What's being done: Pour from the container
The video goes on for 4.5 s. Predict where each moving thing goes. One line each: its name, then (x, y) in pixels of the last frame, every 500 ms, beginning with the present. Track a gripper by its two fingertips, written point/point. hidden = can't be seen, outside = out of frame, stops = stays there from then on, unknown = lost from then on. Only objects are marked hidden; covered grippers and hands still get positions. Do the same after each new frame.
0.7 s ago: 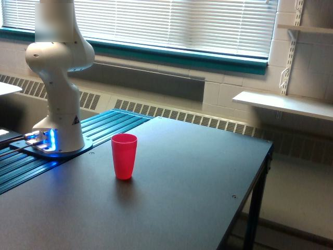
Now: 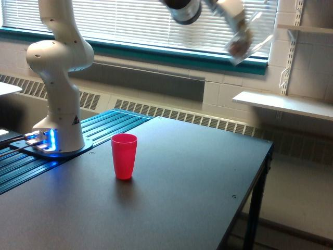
clear plastic container: (248, 40) (216, 45) (184, 51) (154, 55) (136, 60) (120, 69) (107, 79) (100, 90) (97, 93) (96, 94)
wrapped candy: (240, 52) (213, 56) (186, 60) (157, 63) (138, 66) (124, 76) (113, 88) (114, 118) (130, 196) (129, 220)
wrapped candy: (238, 54) (207, 57) (176, 60) (148, 63) (129, 66) (116, 74) (104, 85) (107, 111) (145, 180) (157, 187)
wrapped candy: (235, 53) (203, 57) (171, 61) (142, 64) (123, 66) (108, 74) (96, 83) (94, 94) (110, 119) (122, 205)
wrapped candy: (238, 47) (205, 51) (172, 54) (143, 57) (124, 60) (109, 68) (96, 78) (92, 89) (107, 114) (150, 194)
wrapped candy: (235, 46) (201, 49) (168, 51) (139, 55) (120, 58) (105, 67) (92, 76) (88, 87) (99, 109) (136, 169)
wrapped candy: (232, 51) (198, 53) (165, 55) (136, 58) (117, 61) (101, 69) (88, 78) (84, 89) (92, 99) (119, 117)
gripper: (248, 43)/(248, 44) (213, 49)/(214, 49) (180, 56)/(181, 56) (153, 57)/(154, 58) (136, 62)/(136, 63) (123, 66)/(124, 67) (106, 84)/(107, 85) (101, 90)/(102, 91) (98, 94)/(99, 94) (97, 95)/(97, 96)

